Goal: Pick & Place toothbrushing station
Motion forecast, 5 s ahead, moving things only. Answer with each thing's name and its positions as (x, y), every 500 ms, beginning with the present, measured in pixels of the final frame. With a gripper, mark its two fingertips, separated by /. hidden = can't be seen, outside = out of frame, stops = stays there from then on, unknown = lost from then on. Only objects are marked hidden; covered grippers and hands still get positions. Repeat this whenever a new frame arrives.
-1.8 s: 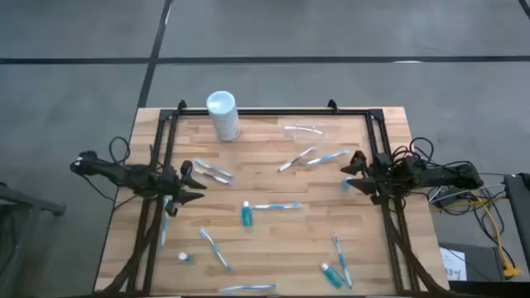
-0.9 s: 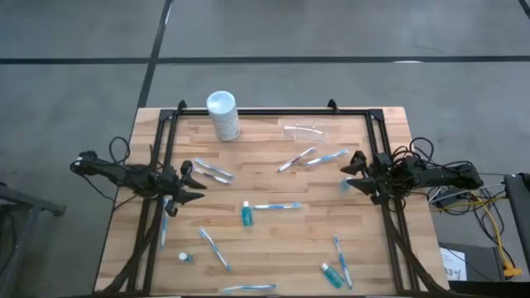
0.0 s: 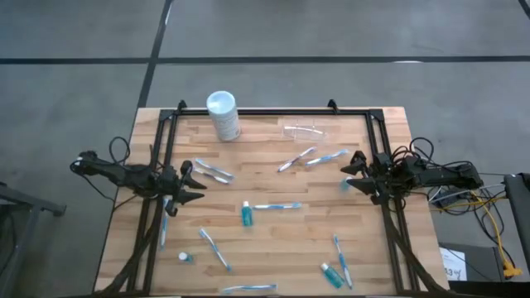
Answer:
robot's right gripper: (346, 181)/(340, 171) (346, 177)/(341, 167) (346, 176)/(341, 167) (347, 176)/(341, 166) (348, 173)/(342, 165) (346, 171)/(341, 163) (349, 169)/(346, 160) (348, 167)/(349, 161) (351, 174)/(359, 169) (346, 180)/(355, 174) (345, 183)/(354, 176)

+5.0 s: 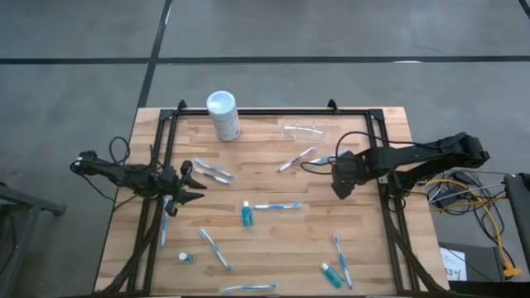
robot's right gripper: (345, 183)/(354, 176) (344, 183)/(353, 175) (344, 184)/(352, 177) (345, 184)/(351, 179) (345, 183)/(348, 180) (345, 182)/(348, 179) (340, 169)/(343, 165) (330, 141)/(334, 138) (317, 123)/(320, 120) (306, 116)/(309, 113) (307, 116)/(310, 113)

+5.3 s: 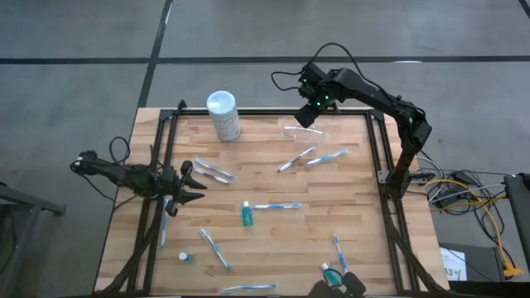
robot's right gripper: (307, 116)/(310, 113) (304, 119)/(307, 116) (303, 121)/(306, 118) (301, 127)/(304, 124) (300, 126)/(305, 121) (301, 130)/(306, 124) (301, 131)/(305, 126) (300, 132)/(303, 127) (292, 127)/(296, 123) (289, 126)/(293, 121) (286, 124)/(290, 120)

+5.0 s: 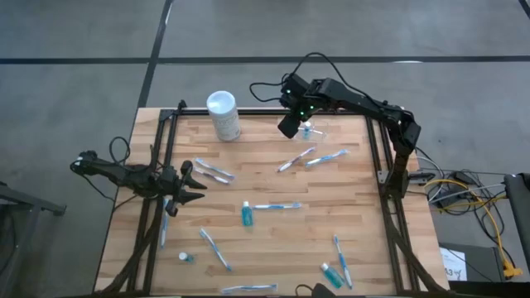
robot's right gripper: (286, 124)/(290, 120) (283, 131)/(286, 126) (278, 145)/(280, 140) (280, 150)/(282, 146) (281, 160)/(283, 157) (286, 163)/(287, 160) (312, 183)/(313, 181) (325, 215)/(326, 213) (326, 242)/(327, 240) (332, 249)/(333, 247) (333, 260)/(335, 256)

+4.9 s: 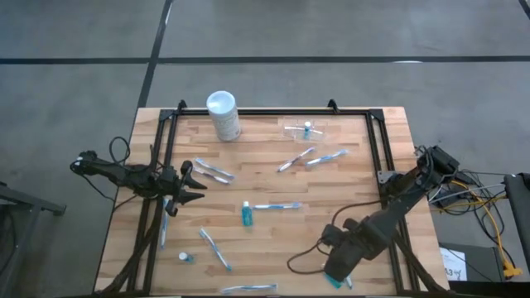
small blue mouthwash bottle: (332, 276) (332, 276) hidden hidden hidden hidden hidden hidden (319, 266) (315, 233) (313, 225)
robot's right gripper: (333, 257)/(335, 254) (331, 268)/(334, 258) (327, 271)/(329, 264) (321, 270)/(324, 263) (323, 273)/(326, 265) (324, 273)/(326, 266) (323, 275)/(325, 269) (320, 273)/(322, 269) (307, 260)/(309, 255) (305, 227)/(307, 222) (300, 210)/(303, 205)

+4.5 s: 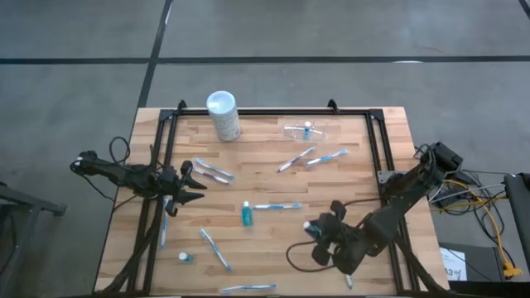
small blue mouthwash bottle: (315, 233) (313, 225) (311, 217) (312, 204) (313, 189) (309, 173) (302, 156) (297, 140) (301, 129) (304, 122) (304, 118)
robot's right gripper: (305, 227)/(307, 222) (300, 210)/(303, 205) (302, 213)/(304, 207) (311, 204)/(311, 198) (312, 186)/(313, 180) (304, 166)/(304, 161) (296, 146)/(297, 142) (291, 134)/(292, 130) (297, 122)/(298, 118) (298, 120)/(299, 117) (301, 111)/(303, 109)

